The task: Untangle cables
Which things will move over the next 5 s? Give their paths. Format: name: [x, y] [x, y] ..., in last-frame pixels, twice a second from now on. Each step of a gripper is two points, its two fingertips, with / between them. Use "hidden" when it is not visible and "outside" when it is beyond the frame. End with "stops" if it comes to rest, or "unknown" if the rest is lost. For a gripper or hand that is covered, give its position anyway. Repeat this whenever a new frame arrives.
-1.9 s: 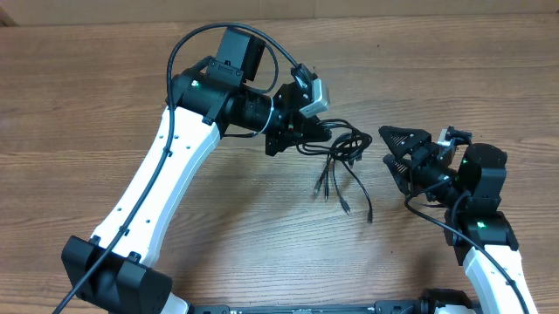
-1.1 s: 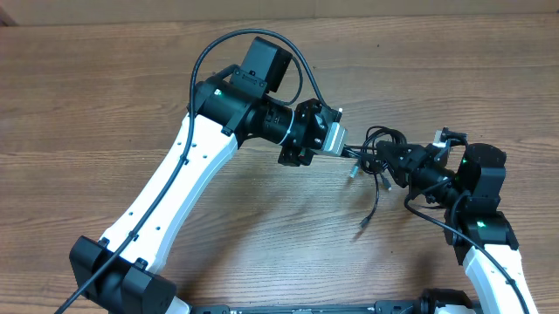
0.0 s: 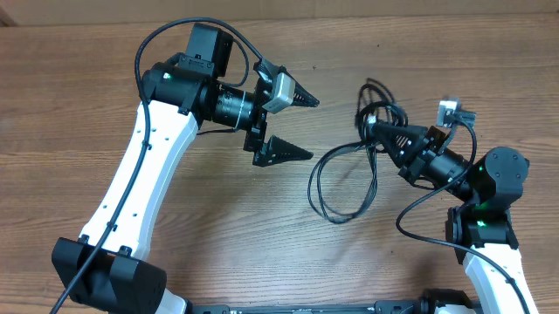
short black cable: [362, 148] [355, 174] [355, 178] [355, 183] [351, 178] [351, 173] [353, 168] [347, 160] [340, 152] [351, 161] [363, 166]
black cable with black plugs: [359, 157] [353, 181] [354, 185] [353, 191] [350, 184] [351, 178] [354, 175] [348, 167] [343, 159] [355, 168] [366, 173]
black cable with silver plugs: [360, 154] [353, 178] [354, 182] [353, 187] [349, 181] [350, 176] [351, 172] [345, 165] [339, 157] [351, 165] [362, 170]
robot's left gripper: [317, 104]/[311, 153] [346, 127]/[337, 177] [351, 137]/[345, 174] [353, 155]/[353, 155] [351, 153]/[351, 153] [340, 140]/[340, 140] [340, 138]/[340, 138] [303, 106]/[303, 106] [315, 123]/[316, 123] [328, 139]/[329, 140] [342, 143]/[342, 144]
robot's right gripper: [375, 125]/[376, 125] [363, 148]/[364, 148] [362, 152]/[362, 152] [361, 157]/[361, 157] [359, 174]/[363, 143] [360, 152]/[368, 141] [365, 145]/[365, 145] [365, 145]/[365, 145] [360, 152]/[371, 137] [358, 152]/[371, 134] [363, 145]/[366, 140]

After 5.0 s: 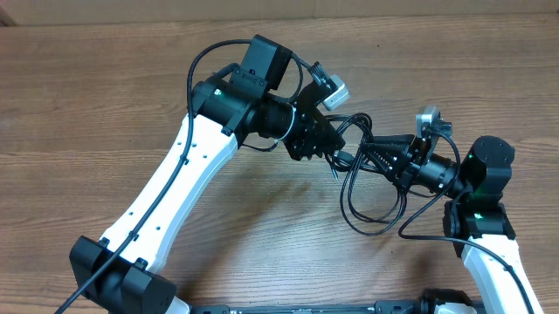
short black cable: [363, 166] [335, 158] [307, 150] [298, 147] [344, 161] [354, 166] [358, 166] stops
black cable with black plugs: [366, 173] [337, 163] [307, 154] [298, 151] [346, 167] [356, 171] [360, 170] [357, 168] [357, 169] [361, 169] [363, 169]
black cable with silver plugs: [362, 170] [333, 162] [304, 153] [295, 150] [342, 165] [353, 170] [356, 169] stops
robot's left gripper: [342, 143]/[342, 144] [333, 132]/[333, 132] [306, 115]/[307, 115] [309, 134]/[309, 134] [332, 150]/[333, 150] [342, 155]/[342, 155] [349, 156]/[349, 156] [348, 155]/[348, 155] [354, 161]/[354, 161] [357, 160]/[357, 160] [349, 139]/[349, 139]
robot's right gripper: [363, 145]/[366, 140] [365, 142]/[365, 142] [363, 145]/[363, 144] [357, 155]/[370, 134] [356, 159]/[370, 134] [357, 155]/[373, 130] [362, 147]/[369, 137] [359, 152]/[371, 134] [365, 140]/[369, 134] stops

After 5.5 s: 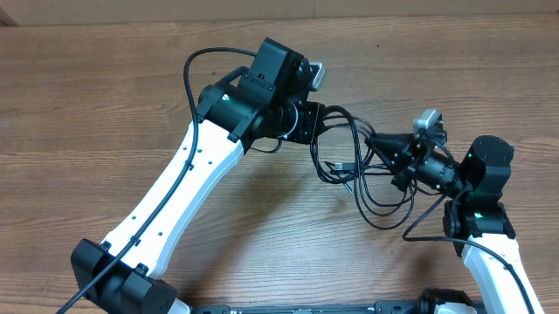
short black cable: [357, 158] [359, 154] [335, 156] [334, 157] [359, 157] [348, 152] [339, 140] [318, 141] [302, 157] [292, 155] [245, 170]
black cable with black plugs: [364, 168] [366, 162] [339, 162] [335, 163] [358, 163] [341, 160] [334, 147] [315, 149] [303, 165] [296, 160] [256, 163]
black cable with silver plugs: [357, 167] [359, 163] [332, 163] [329, 163] [352, 163] [336, 165] [326, 152] [306, 151] [293, 165] [282, 164] [231, 182]
robot's left gripper: [322, 128]/[322, 128] [324, 132]/[324, 132] [324, 133]/[324, 133] [349, 146]/[349, 147] [362, 138]/[362, 138] [348, 149]/[348, 149] [340, 120]/[340, 120] [306, 135]/[306, 136] [287, 120]/[287, 120] [264, 102]/[264, 103] [232, 98]/[277, 123]
robot's right gripper: [369, 137]/[369, 137] [399, 139]/[399, 139] [382, 125]/[407, 126] [361, 147]/[380, 129] [366, 139]/[388, 125] [384, 126]/[409, 127] [374, 149]/[404, 155] [363, 149]/[380, 153] [368, 130]/[384, 132] [368, 134]/[385, 138] [368, 136]/[386, 140]

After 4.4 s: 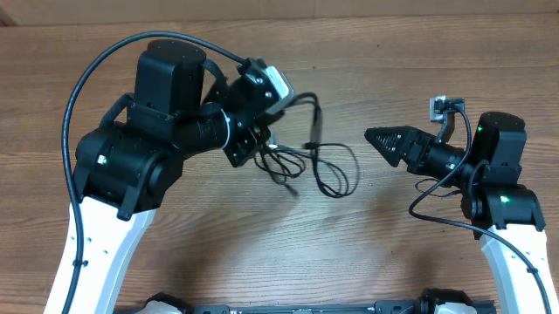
short black cable: [304, 152] [245, 170] [245, 170] [245, 170] [245, 170] [245, 167] [249, 142] [246, 78] [232, 54] [233, 37] [295, 48]
black cable with black plugs: [307, 160] [256, 163] [256, 163] [256, 163] [256, 163] [258, 162] [266, 156] [265, 141] [261, 147] [259, 152] [259, 152]
black cable with silver plugs: [295, 160] [231, 182] [231, 182] [231, 182] [231, 182] [232, 181] [236, 173] [248, 159] [246, 167] [245, 174] [245, 174]
robot's left gripper: [278, 111]/[278, 111] [231, 94]/[276, 121] [213, 129]/[261, 134] [208, 189]/[252, 176] [220, 193]/[253, 177] [237, 182]/[238, 181] [265, 81]/[265, 81] outside outside outside outside
robot's right gripper: [368, 134]/[385, 138] [368, 134]/[386, 138] [369, 143]/[396, 150] [376, 154]/[409, 159] [372, 158]/[405, 167] [370, 159]/[401, 167] [369, 161]/[401, 169] [363, 156]/[389, 161] [359, 147]/[380, 148] [357, 134]/[369, 113] [334, 136]/[342, 90]

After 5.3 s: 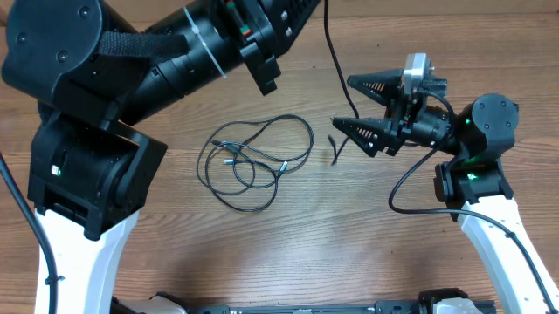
short black cable: [333, 54] [329, 93] [335, 117] [411, 104] [499, 110] [521, 147] [515, 173] stops
robot's left gripper: outside outside outside/[352, 7] [287, 18]/[335, 71] [275, 85]/[316, 116] [276, 106]/[314, 130] [276, 107]/[315, 130] [263, 110]/[304, 128] [221, 101]/[265, 104] [203, 96]/[247, 95] [200, 93]/[244, 93]
robot's right gripper: [336, 116]/[348, 81] [342, 98]/[342, 98] [357, 88]/[357, 88] [465, 56]/[465, 56] outside outside outside [462, 106]/[476, 117] [332, 129]/[359, 123] [298, 136]/[323, 134] [292, 135]/[318, 134]

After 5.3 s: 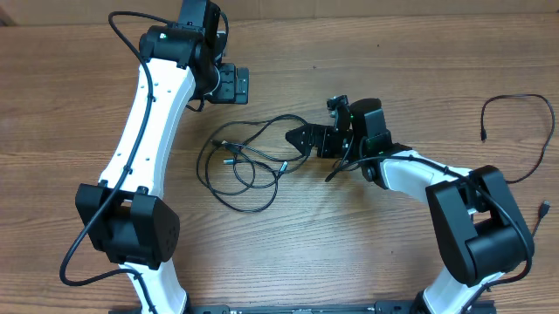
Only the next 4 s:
black cable with black plugs: [259, 152] [274, 144] [298, 133] [322, 121] [377, 101] [389, 68] [406, 50] [456, 74] [505, 98]
black cable with silver plugs: [245, 174] [255, 170] [269, 166] [284, 161] [323, 172] [329, 174] stops
robot's left gripper: [200, 96]/[243, 95] [200, 96]/[243, 96] [198, 100]/[242, 100] [191, 103]/[235, 102] [199, 105]/[242, 102] [204, 107]/[246, 104] stops
robot's right gripper: [288, 136]/[314, 137] [287, 144]/[290, 144] [294, 130]/[294, 130] [363, 84]/[363, 84] [430, 55]/[430, 55] outside outside outside outside

